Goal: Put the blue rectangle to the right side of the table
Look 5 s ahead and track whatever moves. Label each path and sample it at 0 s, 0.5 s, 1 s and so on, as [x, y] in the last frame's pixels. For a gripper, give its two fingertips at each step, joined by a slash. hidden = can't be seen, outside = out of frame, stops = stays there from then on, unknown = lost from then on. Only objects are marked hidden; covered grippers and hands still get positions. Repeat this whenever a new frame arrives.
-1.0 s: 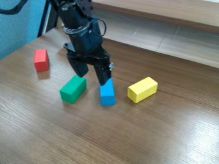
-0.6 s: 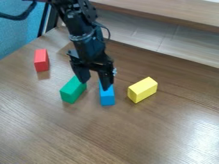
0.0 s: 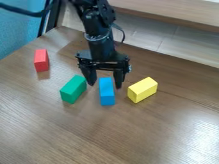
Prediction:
blue rectangular block: [107, 91] [107, 91] [107, 91] [107, 91] [108, 92] [107, 81] [98, 81] [88, 88] [85, 101] [89, 113] [99, 125]
black robot gripper: [92, 86]/[118, 89] [90, 87]/[117, 89] [93, 90]/[120, 88] [92, 95]/[118, 92] [97, 97]/[117, 96] [98, 85]/[116, 85] [88, 83]/[106, 86] [77, 88]/[94, 94] [75, 99]/[91, 107] [79, 112]/[94, 120] [89, 122]/[103, 132]

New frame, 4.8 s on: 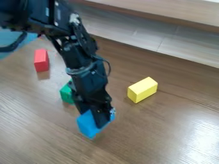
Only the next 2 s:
blue rectangular block: [96, 122] [102, 129] [101, 132] [99, 135] [98, 138]
black robot gripper: [86, 119]/[100, 128] [92, 126]/[106, 136] [92, 128]/[107, 140] [91, 130]/[108, 143] [90, 132]/[109, 147]

